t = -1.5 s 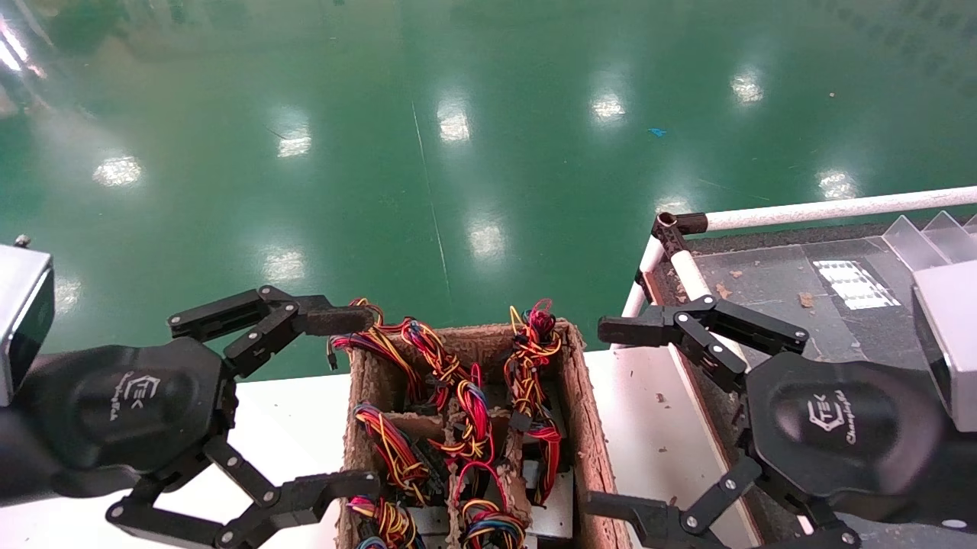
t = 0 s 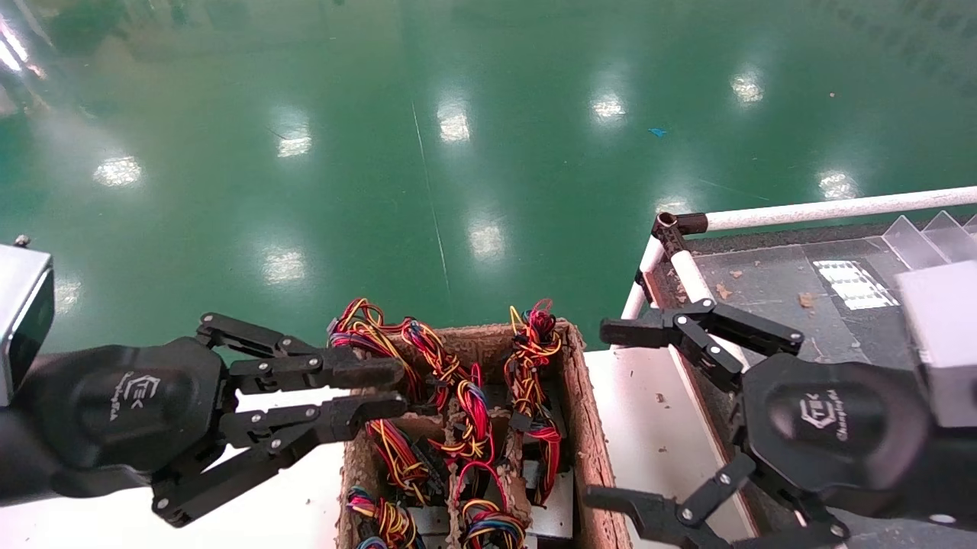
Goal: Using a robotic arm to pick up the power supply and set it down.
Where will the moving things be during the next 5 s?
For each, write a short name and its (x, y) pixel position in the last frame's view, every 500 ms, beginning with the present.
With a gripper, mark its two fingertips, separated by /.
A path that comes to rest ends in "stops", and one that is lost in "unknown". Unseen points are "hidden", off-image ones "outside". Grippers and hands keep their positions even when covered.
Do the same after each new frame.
grey power supply with coloured cables: (547, 506) (547, 506) (547, 506) (547, 506) (552, 473) (557, 440) (601, 346) (728, 224) (810, 251) (759, 261) (733, 238)
robot's left gripper: (401, 415)/(401, 366) (404, 395)/(404, 384) (403, 404)/(403, 375) (395, 436)/(395, 349) (378, 472)/(380, 325) (369, 484)/(373, 318) stops
robot's right gripper: (590, 487)/(601, 362) (579, 490)/(596, 402) (558, 492)/(574, 418) (536, 472)/(548, 418) (535, 443)/(541, 420) (545, 380)/(548, 370) (628, 215)/(633, 204) (794, 107)/(803, 95) (847, 153)/(855, 144) (783, 160)/(790, 152) (741, 137)/(748, 128)

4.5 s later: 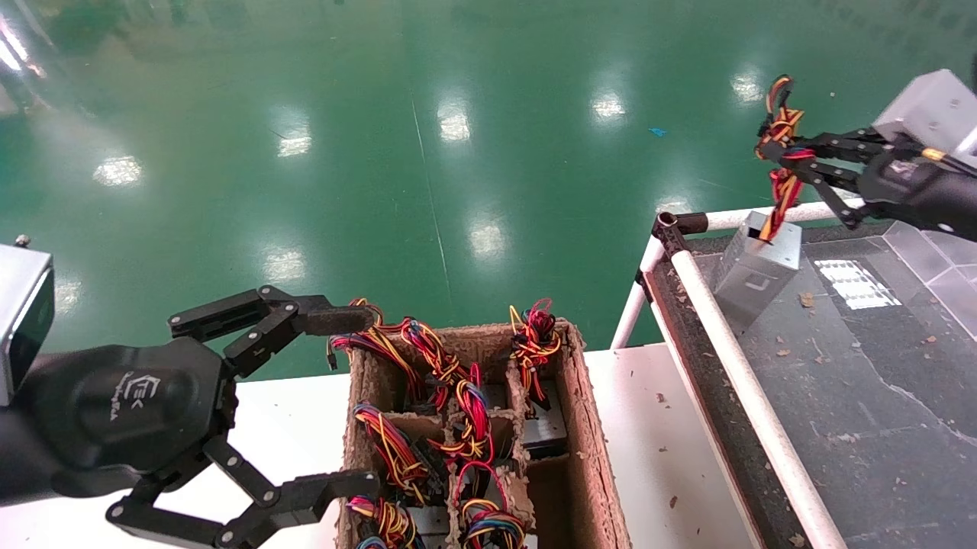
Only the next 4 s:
grey power supply with coloured cables: (759, 261) (733, 238) (728, 235) (721, 238) stops
robot's right gripper: (783, 160)/(790, 152) (741, 137)/(748, 128) (733, 145)/(743, 133) (720, 177)/(742, 148) (703, 180)/(742, 135) (664, 223)/(703, 167) (627, 285)/(659, 216) (597, 394)/(617, 294) (589, 520)/(595, 373)

